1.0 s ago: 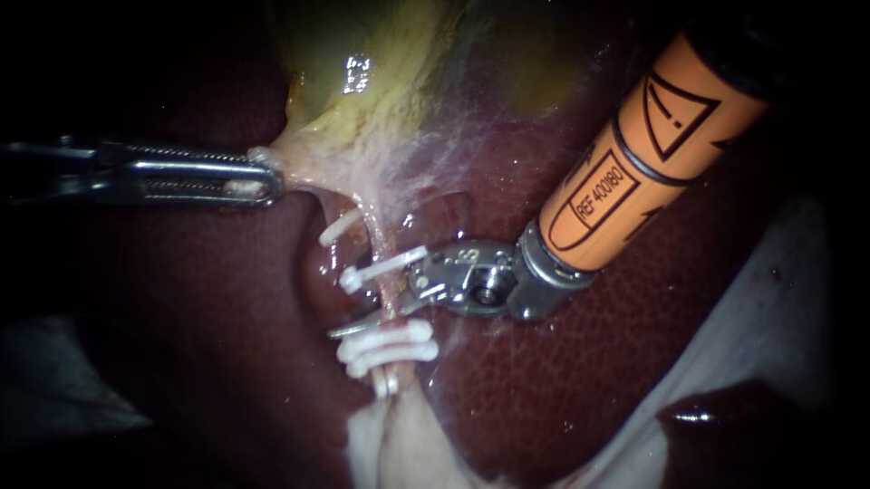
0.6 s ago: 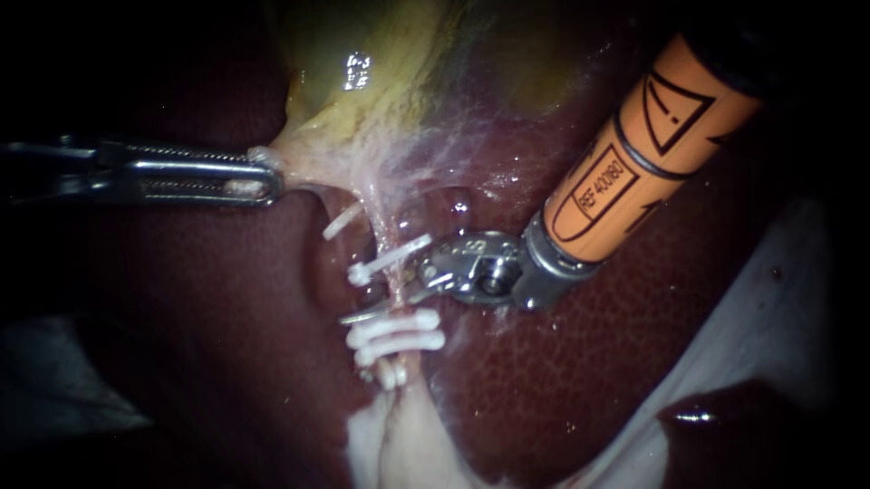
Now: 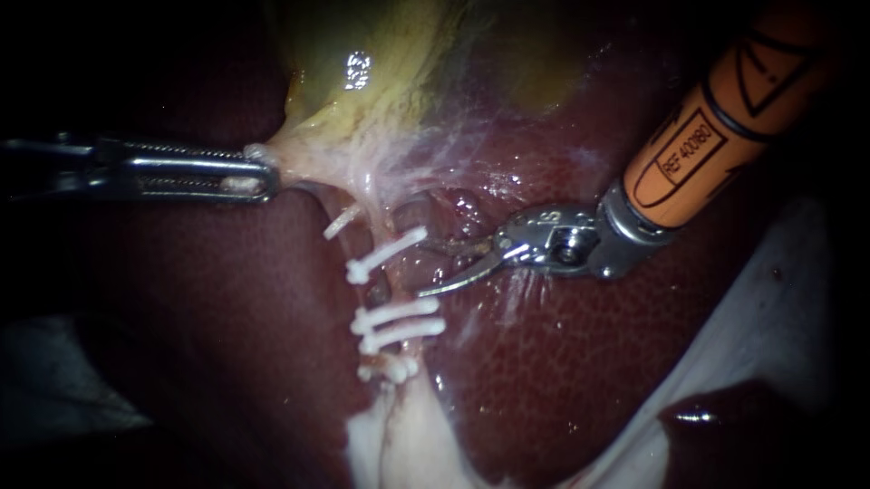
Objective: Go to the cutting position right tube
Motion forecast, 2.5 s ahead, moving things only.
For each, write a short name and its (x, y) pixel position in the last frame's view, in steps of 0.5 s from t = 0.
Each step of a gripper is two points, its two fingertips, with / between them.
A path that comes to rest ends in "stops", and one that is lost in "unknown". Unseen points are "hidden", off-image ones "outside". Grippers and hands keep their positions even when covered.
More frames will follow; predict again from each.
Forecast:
pink tube with white clips: (396, 281) (391, 283) (391, 283) (390, 283) (382, 287) (378, 288)
right gripper: (416, 295)/(415, 244) (439, 299)/(427, 243) (406, 312)/(400, 257) (374, 331)/(372, 278) (339, 341)/(328, 287) (302, 330)/(295, 277)

